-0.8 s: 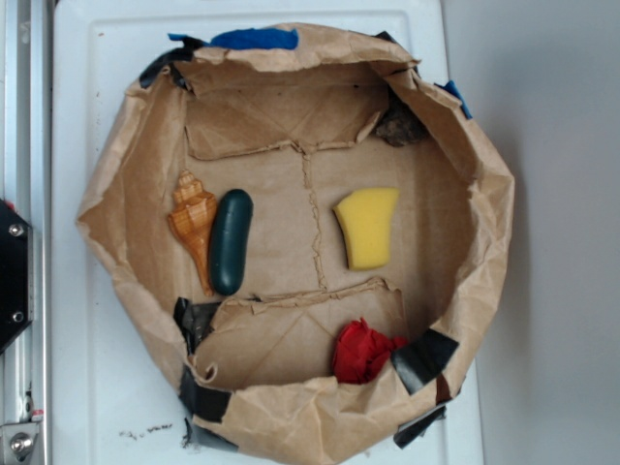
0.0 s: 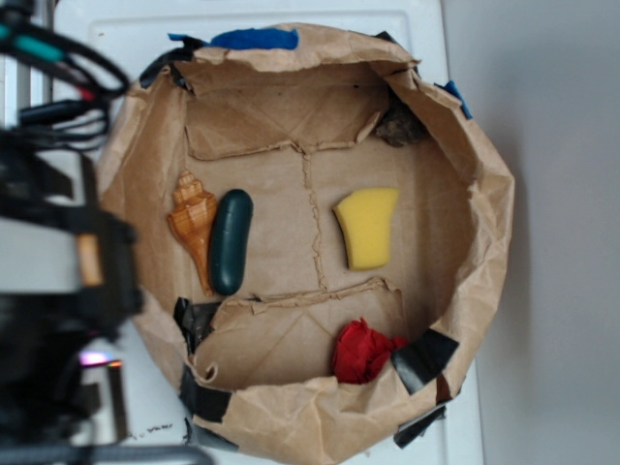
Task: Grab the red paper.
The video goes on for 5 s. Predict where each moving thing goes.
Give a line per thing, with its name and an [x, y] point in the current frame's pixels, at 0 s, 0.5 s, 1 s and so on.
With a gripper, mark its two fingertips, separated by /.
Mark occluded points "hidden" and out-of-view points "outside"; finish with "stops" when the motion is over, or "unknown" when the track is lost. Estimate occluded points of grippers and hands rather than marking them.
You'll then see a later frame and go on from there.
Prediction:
robot's right gripper: [92, 251]/[96, 408] [254, 249]/[226, 377] [315, 238]/[258, 349] [319, 236]/[263, 347] [374, 200]/[315, 284] [337, 256]/[268, 323] [337, 256]/[268, 323] [339, 257]/[270, 324] [365, 296]/[298, 361] [375, 318]/[311, 384] [382, 340]/[318, 404]

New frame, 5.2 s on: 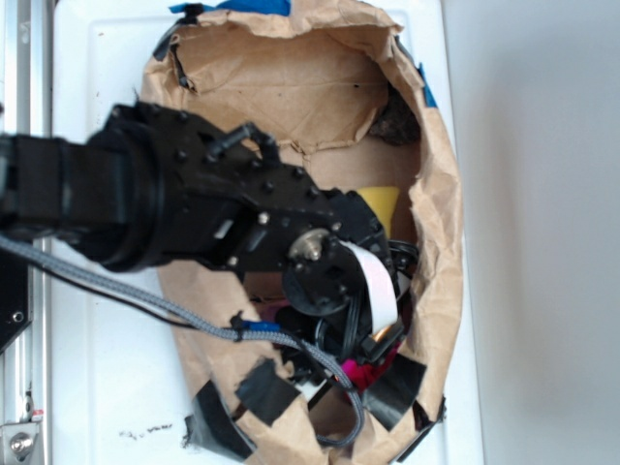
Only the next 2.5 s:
crumpled red paper: [366, 354] [366, 354] [368, 362] [362, 353] [332, 284] [315, 230]
robot's right gripper: [384, 343]/[323, 408] [384, 374]/[320, 433] [385, 381]/[335, 426] [366, 375]/[322, 415] [333, 288]/[284, 330] [298, 222]/[249, 276]

